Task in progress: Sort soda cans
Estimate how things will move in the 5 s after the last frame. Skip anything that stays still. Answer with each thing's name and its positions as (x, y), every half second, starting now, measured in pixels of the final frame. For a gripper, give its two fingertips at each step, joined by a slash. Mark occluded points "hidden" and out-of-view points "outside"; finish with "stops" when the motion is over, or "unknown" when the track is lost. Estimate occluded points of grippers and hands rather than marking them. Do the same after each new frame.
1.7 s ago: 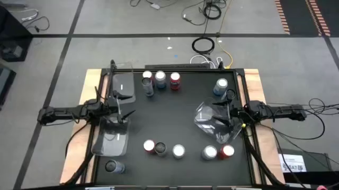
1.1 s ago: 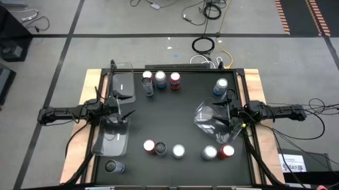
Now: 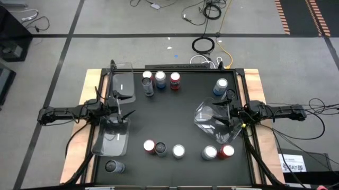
clear plastic bin: (111, 136) (111, 136) (111, 136) (111, 136) (111, 136) (122, 124) (119, 127) stops
robot's left gripper: (133, 98)/(135, 111) (133, 98)/(135, 111) (133, 98)/(135, 111) (133, 98)/(133, 108) (123, 84)/(129, 94) (118, 66)/(128, 71) (133, 79)/(140, 86) (111, 73)/(115, 82) (102, 78)/(104, 87) (117, 97)/(120, 102) (119, 107)/(124, 113)

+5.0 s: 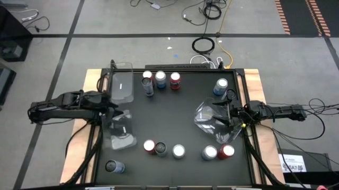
robot's left gripper: (119, 107)/(124, 113) (117, 96)/(118, 104) (103, 91)/(102, 99) (103, 91)/(101, 99) (102, 89)/(102, 98) (102, 88)/(102, 99) (102, 88)/(102, 99) (101, 86)/(103, 98) stops
robot's right gripper: (213, 117)/(213, 104) (213, 117)/(213, 104) (213, 117)/(213, 104) (213, 117)/(213, 104) (218, 113)/(216, 100) (229, 107)/(224, 94) (231, 106)/(224, 94) (226, 96)/(222, 89) (186, 98)/(190, 87) (140, 102)/(149, 92) (128, 117)/(137, 111)

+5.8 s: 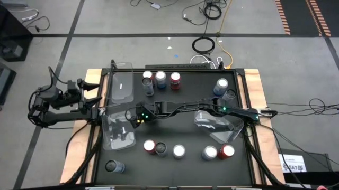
clear plastic bin: (118, 127) (118, 127) (118, 127) (120, 127) (121, 127) (124, 127) (127, 127) stops
robot's left gripper: (101, 85)/(103, 97) (101, 85)/(103, 97) (101, 85)/(103, 97) (101, 85)/(103, 97) (101, 85)/(103, 97) (101, 85)/(103, 97) (101, 85)/(103, 97) (101, 86)/(103, 97) (112, 90)/(115, 102) (125, 94)/(129, 106) (127, 97)/(134, 103)
robot's right gripper: (131, 121)/(140, 116) (130, 123)/(139, 117) (131, 125)/(140, 119) (132, 124)/(138, 120) (134, 123)/(137, 121) (135, 122)/(137, 121) (140, 117)/(141, 116) (141, 115)/(142, 115) (155, 110)/(156, 110) (169, 110)/(169, 110) (194, 108)/(194, 108)

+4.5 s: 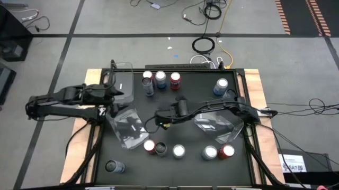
clear plastic bin: (128, 127) (128, 127) (128, 127) (128, 127) (128, 126) (130, 126) (140, 121) (148, 116) stops
robot's left gripper: (125, 94)/(129, 106) (127, 97)/(134, 103) (122, 108)/(133, 111) (120, 116)/(133, 116) (124, 117)/(137, 120) (137, 117)/(142, 120) (152, 114)/(153, 114) (163, 110)/(163, 111) (158, 106)/(158, 107) (137, 109)/(137, 109) (133, 112)/(133, 112)
robot's right gripper: (169, 110)/(169, 110) (194, 108)/(194, 108) (206, 105)/(206, 105) (207, 107)/(207, 107) (207, 107)/(207, 107) (207, 107)/(207, 107) (207, 107)/(207, 107) (207, 108)/(207, 108) (207, 108)/(207, 108) (199, 107)/(199, 107) (171, 110)/(172, 108)

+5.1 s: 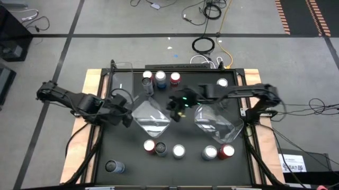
clear plastic bin: (149, 116) (149, 116) (149, 116) (151, 115) (157, 112) (166, 107) (169, 107) stops
robot's left gripper: (132, 112)/(132, 112) (124, 111)/(124, 111) (118, 106)/(118, 107) (114, 104)/(114, 104) (112, 103)/(112, 103) (112, 103)/(112, 103) (111, 104)/(111, 104) (111, 104)/(111, 104) (111, 104)/(111, 104) (111, 102)/(112, 103) (118, 99)/(119, 99)
robot's right gripper: (165, 108)/(167, 105) (152, 108)/(157, 102) (155, 108)/(159, 104) (161, 107)/(161, 107) (169, 106)/(169, 106) (179, 104)/(179, 104) (183, 103)/(183, 103) (182, 107)/(182, 107) (182, 108)/(183, 108) (180, 108)/(184, 108) (182, 101)/(186, 99)

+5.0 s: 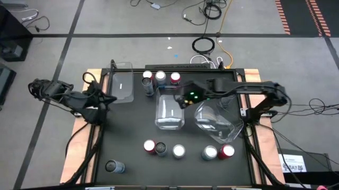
robot's left gripper: (118, 99)/(119, 99) (133, 101)/(133, 102) (131, 91)/(134, 94) (128, 92)/(134, 98) (129, 95)/(134, 101) (131, 94)/(136, 100) (131, 94)/(136, 100) (131, 94)/(136, 100) (131, 96)/(136, 101) (131, 95)/(136, 101) (130, 101)/(134, 108)
robot's right gripper: (182, 101)/(186, 99) (208, 108)/(211, 104) (207, 108)/(210, 105) (195, 112)/(198, 109) (182, 115)/(185, 112) (181, 111)/(186, 106) (179, 111)/(186, 105) (179, 111)/(185, 105) (177, 111)/(185, 104) (177, 112)/(185, 104) (175, 105)/(184, 99)

